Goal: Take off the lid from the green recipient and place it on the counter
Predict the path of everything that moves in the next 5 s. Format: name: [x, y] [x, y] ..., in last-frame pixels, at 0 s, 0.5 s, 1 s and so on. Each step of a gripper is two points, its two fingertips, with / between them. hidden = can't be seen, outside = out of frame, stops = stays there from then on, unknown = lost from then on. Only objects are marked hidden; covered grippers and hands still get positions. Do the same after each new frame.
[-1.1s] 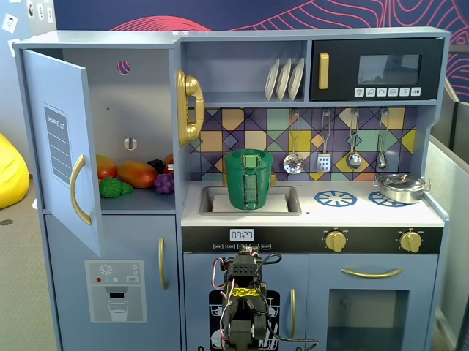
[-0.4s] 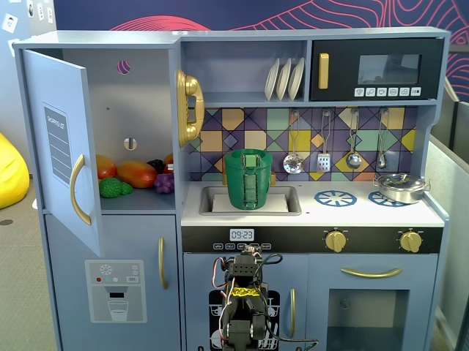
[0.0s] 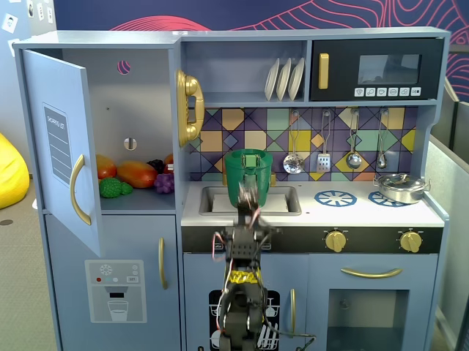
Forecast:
green lid: [248, 159] [248, 159] [248, 159] [248, 159] [248, 144] [266, 146] [315, 177] [342, 199] [339, 203] stops
robot gripper: [244, 206]/[254, 206] [242, 174]/[260, 174] [243, 162]/[264, 162] [245, 159]/[258, 159] [242, 147]/[254, 146] [258, 149]/[270, 148] [303, 177]/[315, 179] [329, 197]/[342, 201] [313, 192]/[328, 197] [284, 190]/[299, 195] [263, 226]/[275, 228]

